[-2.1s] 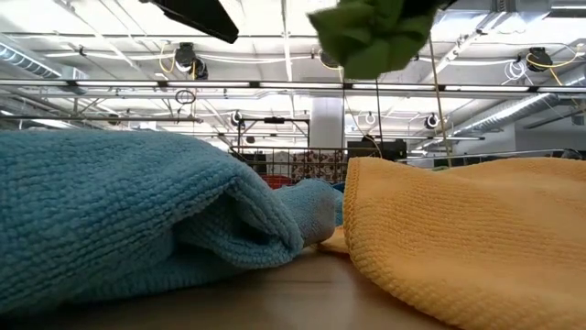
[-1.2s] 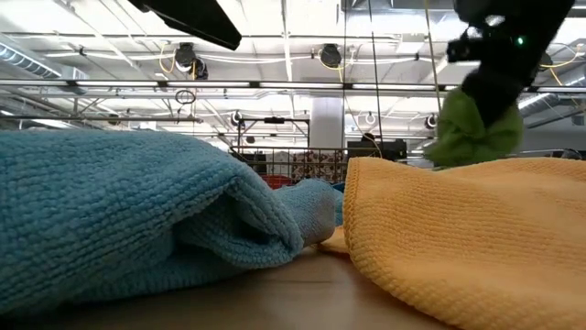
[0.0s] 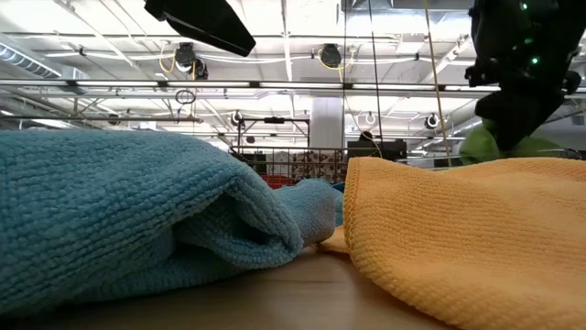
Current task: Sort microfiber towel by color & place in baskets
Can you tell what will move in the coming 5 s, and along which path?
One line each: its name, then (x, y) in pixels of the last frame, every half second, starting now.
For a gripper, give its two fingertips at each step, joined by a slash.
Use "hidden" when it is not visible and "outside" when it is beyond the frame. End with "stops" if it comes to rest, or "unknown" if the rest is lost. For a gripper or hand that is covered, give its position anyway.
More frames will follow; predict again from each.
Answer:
green microfiber towel: (506, 159) (506, 158) (505, 156) (505, 158) (505, 163) (505, 169) (507, 163) (505, 166) (505, 164) (504, 165) (505, 171)
robot's right gripper: (503, 153)/(518, 141) (505, 134)/(514, 129) (516, 156)/(519, 154) (496, 106)/(507, 101) (525, 144)/(526, 143) (526, 176)/(526, 176) (506, 135)/(507, 135) (515, 164)/(515, 164) (511, 138)/(522, 135) (488, 122)/(503, 122) (521, 164)/(522, 164)

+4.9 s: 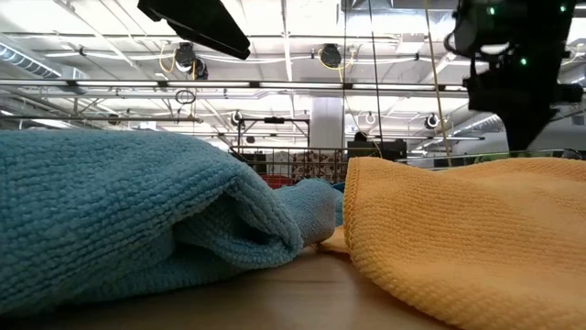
blue microfiber towel: (313, 202) (313, 202) (313, 202) (313, 202) (313, 202) (313, 202) (313, 202) (313, 202) (313, 202) (317, 197) (321, 191)
robot's left gripper: (249, 55)/(249, 49) (249, 55)/(249, 49) (249, 56)/(248, 49) (252, 53)/(252, 45) (260, 85)/(262, 85) (255, 105)/(259, 105) (193, 159)/(187, 157) (249, 145)/(257, 140) (265, 193)/(277, 198) (269, 221)/(283, 229) (292, 217)/(293, 217)
robot's right gripper: (515, 155)/(515, 155) (520, 173)/(521, 173) (499, 130)/(499, 130) (530, 172)/(530, 172) (490, 122)/(490, 122) (411, 34)/(411, 34) (377, 36)/(377, 36) (359, 62)/(359, 62) (369, 63)/(369, 63) (389, 93)/(389, 93) (390, 94)/(390, 94)

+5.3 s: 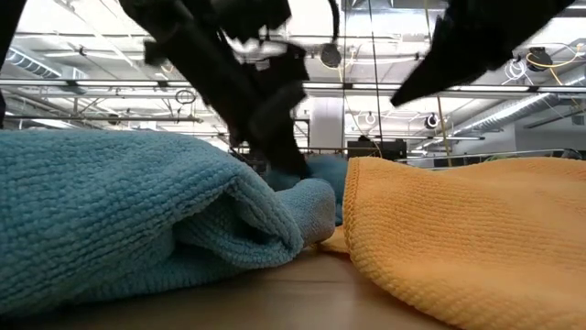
blue microfiber towel: (324, 188) (341, 148) (326, 103) (337, 93) (342, 86) (348, 84) (351, 82) (322, 67) (270, 48) (217, 50) (234, 62)
robot's left gripper: (306, 174)/(307, 174) (323, 107)/(324, 107) (356, 43)/(357, 41) (351, 46)/(352, 44) (288, 58)/(298, 42) (312, 68)/(340, 39) (338, 111)/(357, 101) (327, 59)/(329, 57) (262, 37)/(262, 35) (207, 49)/(208, 48) (233, 47)/(233, 47)
robot's right gripper: (391, 102)/(391, 102) (376, 162)/(380, 152) (335, 102)/(347, 91) (339, 83)/(339, 83) (341, 79)/(341, 79) (342, 51)/(343, 51) (343, 51)/(343, 51) (345, 52)/(346, 55) (352, 69)/(354, 73) (353, 71)/(355, 74) (353, 75)/(354, 73)

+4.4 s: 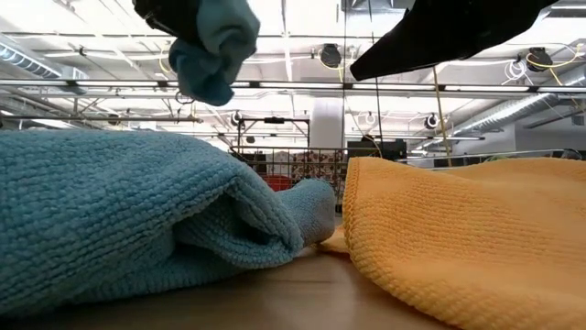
blue microfiber towel: (214, 48) (230, 59) (247, 71) (231, 87) (191, 106) hidden hidden hidden hidden hidden hidden
robot's left gripper: (209, 48)/(210, 47) (222, 51)/(223, 51) (239, 75)/(240, 75) (230, 93)/(231, 93) (175, 107)/(176, 107) (152, 142)/(155, 143) (151, 145)/(163, 148) (141, 145)/(155, 150) (153, 131)/(165, 131) (188, 85)/(193, 70) (193, 76)/(198, 60)
robot's right gripper: (353, 71)/(355, 74) (353, 73)/(355, 74) (351, 75)/(357, 63) (344, 90)/(349, 73) (343, 88)/(349, 72) (343, 87)/(349, 71) (343, 86)/(349, 71) (343, 86)/(349, 71) (344, 58)/(334, 75) (322, 2)/(302, 60) (206, 145)/(222, 170)

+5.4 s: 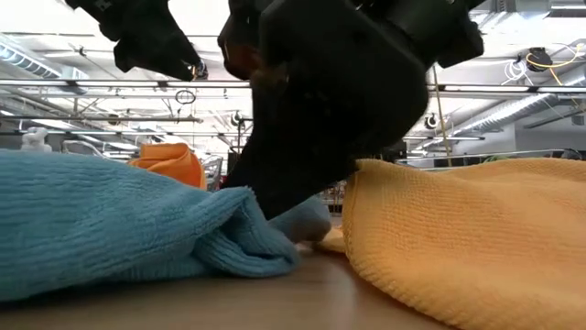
blue microfiber towel: (137, 225) (142, 214) (206, 154) (261, 110) (279, 99) (303, 95) (274, 79) (199, 46) (146, 115) (121, 142) (112, 161)
robot's left gripper: (193, 78)/(199, 63) (197, 66)/(202, 48) (209, 51)/(208, 25) (234, 78)/(242, 58) (266, 92)/(292, 59) (293, 85)/(309, 71) (273, 52)/(275, 49) (192, 25)/(193, 24) (146, 96)/(148, 96) (128, 124)/(131, 125) (117, 134)/(129, 141)
robot's right gripper: (213, 243)/(229, 235) (225, 234)/(226, 234) (268, 108)/(269, 108) (305, 66)/(305, 66) (304, 60)/(305, 60) (301, 54)/(301, 54) (301, 41)/(304, 46) (341, 34)/(345, 40) (356, 54)/(358, 56) stops

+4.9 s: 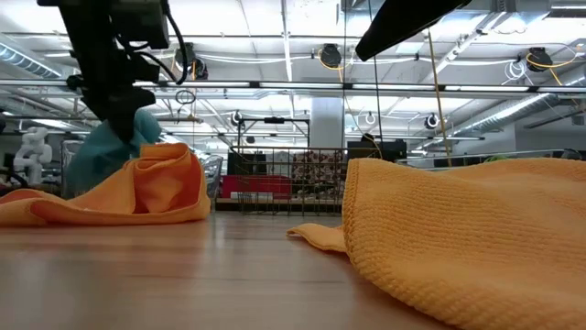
blue microfiber towel: (113, 159) (112, 172) (112, 185) stops
robot's left gripper: (119, 134)/(127, 139) (122, 127)/(138, 134) (118, 126)/(133, 129) (158, 112)/(162, 109) (173, 133)/(170, 141) (182, 138)/(177, 159) (184, 166)/(177, 189) (189, 206)/(184, 237) (200, 152)/(195, 171) (179, 154)/(176, 175) (168, 201)/(162, 225)
robot's right gripper: (360, 53)/(361, 56) (360, 53)/(361, 56) (361, 53)/(361, 56) (361, 53)/(361, 56) (361, 53)/(362, 57) (363, 55)/(364, 58) (366, 55)/(366, 58) (369, 55)/(368, 58) (369, 55)/(368, 58) (371, 53)/(370, 56) (375, 52)/(373, 55)

